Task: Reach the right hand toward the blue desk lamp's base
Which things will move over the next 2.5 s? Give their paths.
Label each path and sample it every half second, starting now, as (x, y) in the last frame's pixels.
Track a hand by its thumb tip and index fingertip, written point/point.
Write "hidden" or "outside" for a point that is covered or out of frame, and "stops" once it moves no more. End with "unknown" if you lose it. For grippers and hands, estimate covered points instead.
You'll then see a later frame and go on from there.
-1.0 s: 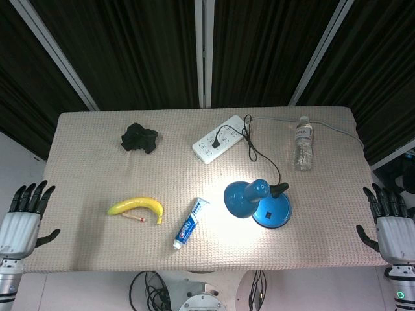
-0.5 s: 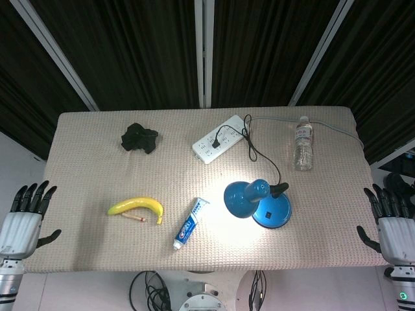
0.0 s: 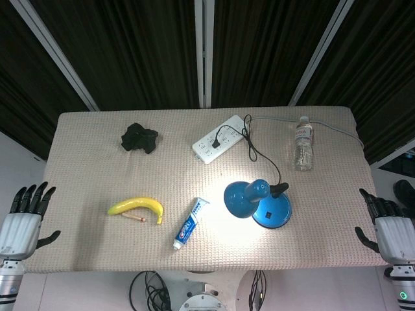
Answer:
right robot hand: (357, 228)/(361, 190) (329, 243)/(318, 207) (299, 242)/(283, 216) (289, 238)/(268, 214) stops

